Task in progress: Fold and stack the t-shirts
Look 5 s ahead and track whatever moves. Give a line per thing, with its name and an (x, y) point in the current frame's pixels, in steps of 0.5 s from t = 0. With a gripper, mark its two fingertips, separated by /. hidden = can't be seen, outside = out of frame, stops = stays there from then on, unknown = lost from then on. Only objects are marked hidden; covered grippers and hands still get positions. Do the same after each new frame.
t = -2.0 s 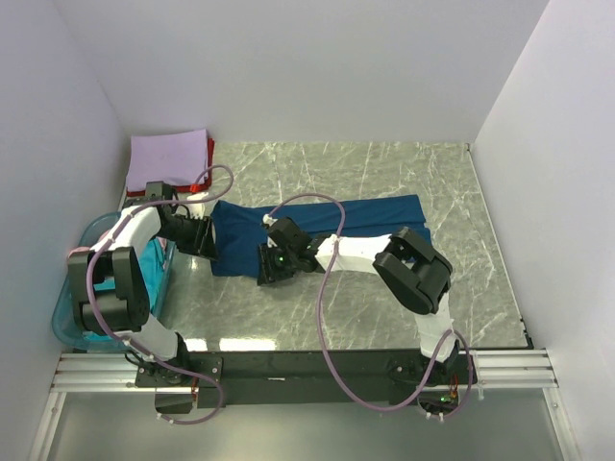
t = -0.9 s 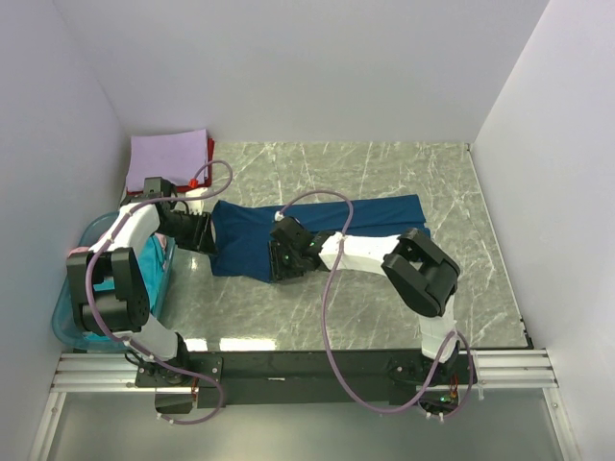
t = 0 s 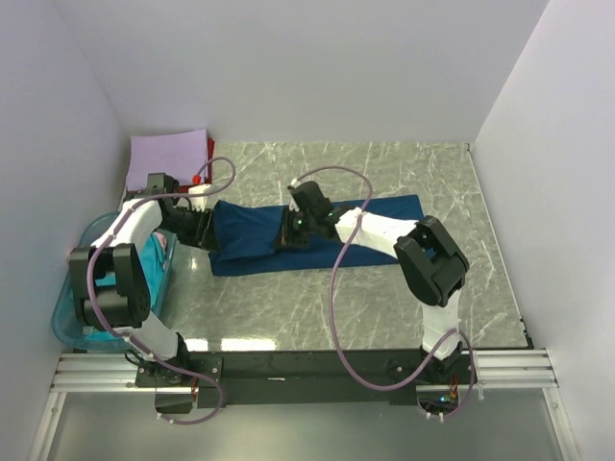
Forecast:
robot's left gripper: (213, 248)/(220, 250) (220, 246)/(231, 248) (220, 259)/(232, 259) (226, 263)/(232, 262) (234, 225)/(234, 225) (238, 213)/(238, 213) (239, 210)/(239, 210) (232, 228)/(232, 228) (223, 233)/(229, 231) (245, 230)/(248, 230) (233, 224)/(241, 224)
robot's right gripper: (273, 247)/(273, 247) (273, 244)/(273, 244) (275, 247)/(275, 247) (275, 247)/(275, 247) (284, 236)/(284, 236) (284, 230)/(284, 230) (284, 228)/(284, 228) (286, 234)/(286, 234) (288, 242)/(299, 246) (330, 217)/(339, 216) (372, 220)/(379, 217)

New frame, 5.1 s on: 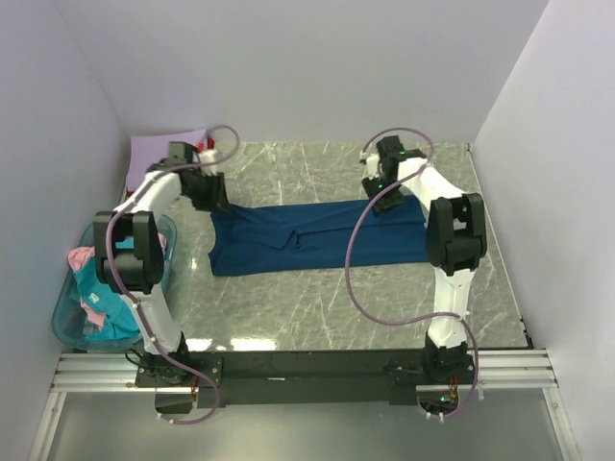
dark blue t-shirt: (319, 236) (319, 236) (319, 236) (319, 236) (320, 234) (320, 233) (322, 231) (320, 223) (317, 208) (316, 206) (315, 232)
robot's left gripper: (222, 212)/(231, 211) (219, 207)/(229, 205) (220, 210)/(230, 207) (226, 209)/(227, 208) (219, 210)/(219, 210) (218, 214)/(218, 214) (217, 201)/(224, 200) (242, 249)/(248, 249) (239, 190)/(248, 190) (230, 181)/(242, 181) (227, 187)/(238, 186)
robot's right gripper: (376, 215)/(384, 212) (396, 202)/(409, 195) (392, 204)/(404, 194) (394, 203)/(396, 201) (398, 201)/(398, 201) (400, 201)/(400, 201) (402, 204)/(412, 195) (403, 196)/(411, 190) (403, 212)/(409, 207) (393, 235)/(396, 232) (374, 284)/(374, 284)

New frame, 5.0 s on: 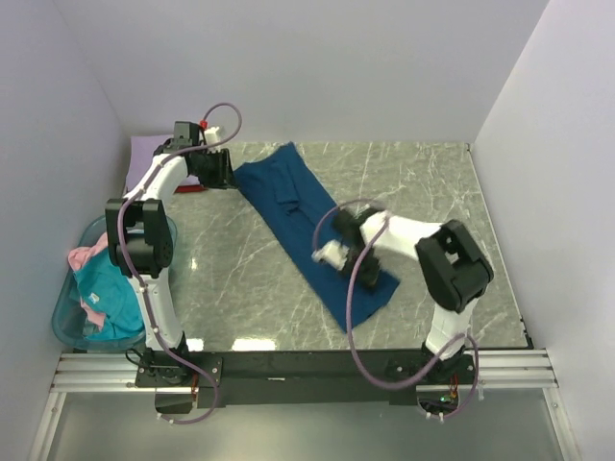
dark blue t-shirt: (315, 234) (314, 263) (309, 238) (305, 232) (305, 231) (305, 231) (305, 231) (305, 231) (304, 232) (303, 230) (302, 215)
robot's left gripper: (229, 188)/(238, 187) (271, 207)/(273, 207) (284, 189)/(285, 189) (263, 153)/(284, 157) (222, 113)/(252, 132) (253, 273)/(255, 304) (270, 306)/(267, 323) (269, 309)/(265, 326) (269, 315)/(269, 315) (265, 315)/(265, 315) (264, 260)/(264, 260)
robot's right gripper: (370, 292)/(370, 292) (341, 304)/(342, 301) (361, 252)/(363, 250) (354, 222)/(358, 220) (355, 166)/(375, 142) (344, 317)/(340, 289) (346, 323)/(342, 306) (342, 318)/(339, 309) (339, 310)/(339, 310) (342, 307)/(342, 307) (336, 252)/(336, 252)

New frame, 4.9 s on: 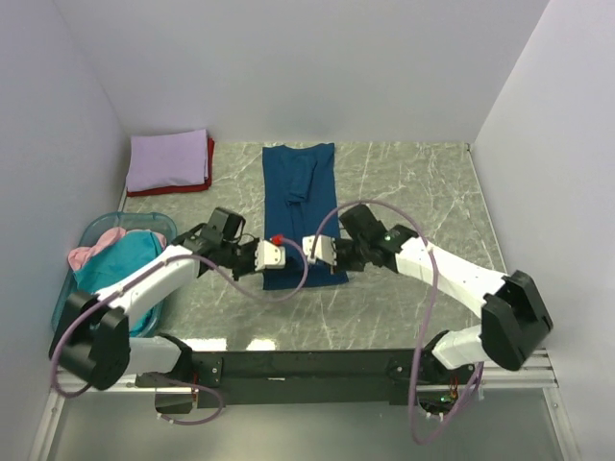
dark blue t-shirt: (303, 218) (302, 208) (301, 203) (301, 202) (301, 202) (301, 202) (301, 202) (302, 204) (304, 211) stops
robot's left gripper: (265, 271)/(265, 271) (268, 223)/(268, 223) (267, 209)/(267, 209) (262, 192)/(265, 206) (256, 216)/(259, 227) (262, 248)/(272, 251) (261, 256)/(271, 253) (266, 260)/(267, 260) (262, 267)/(262, 267) (278, 253)/(278, 253) (290, 266)/(290, 266)
robot's right gripper: (338, 263)/(338, 263) (334, 227)/(334, 227) (329, 211)/(329, 211) (330, 203)/(331, 194) (344, 202)/(345, 197) (328, 229)/(336, 227) (331, 248)/(344, 250) (336, 254)/(337, 254) (339, 268)/(339, 268) (326, 245)/(328, 245) (308, 270)/(308, 270)

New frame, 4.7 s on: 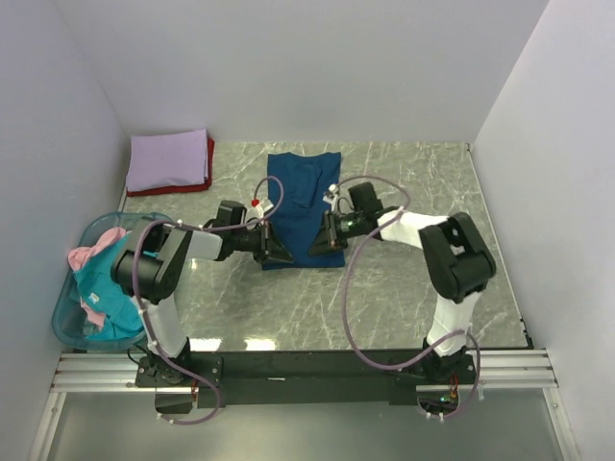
robot's left gripper: (293, 260)/(293, 260) (279, 265)/(279, 265) (276, 233)/(277, 233) (273, 213)/(274, 213) (252, 202)/(258, 201) (240, 257)/(244, 275) (258, 268)/(258, 281) (258, 259)/(257, 269) (258, 263)/(258, 264) (258, 248)/(258, 248) (257, 254)/(257, 254)
robot's right gripper: (307, 254)/(308, 254) (315, 271)/(316, 271) (321, 214)/(323, 215) (316, 211)/(317, 213) (331, 195)/(339, 196) (334, 274)/(339, 259) (332, 274)/(333, 259) (333, 270)/(333, 259) (333, 264)/(333, 264) (337, 248)/(337, 248) (345, 246)/(345, 246)

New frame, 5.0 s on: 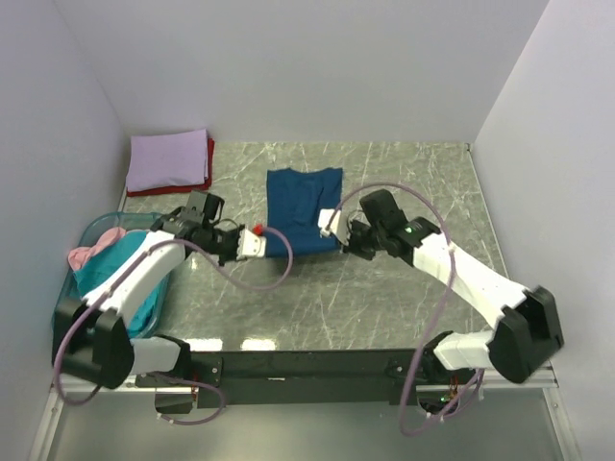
dark blue t-shirt: (304, 214) (307, 256) (307, 265) (307, 263) (304, 297) (303, 309) stops
robot's left gripper: (257, 258)/(257, 258) (252, 311)/(252, 311) (260, 239)/(260, 239) (267, 233)/(267, 233) (258, 273)/(258, 273) (278, 251)/(279, 265) (302, 270)/(301, 283) (305, 280)/(305, 280) (305, 283)/(305, 283) (305, 276)/(305, 276) (305, 269)/(305, 269)
robot's right gripper: (346, 250)/(346, 250) (357, 301)/(357, 301) (351, 242)/(351, 242) (344, 242)/(344, 242) (341, 274)/(341, 274) (335, 239)/(339, 237) (329, 238)/(331, 239) (333, 232)/(335, 233) (307, 251)/(308, 252) (301, 273)/(302, 273) (301, 276)/(302, 277)

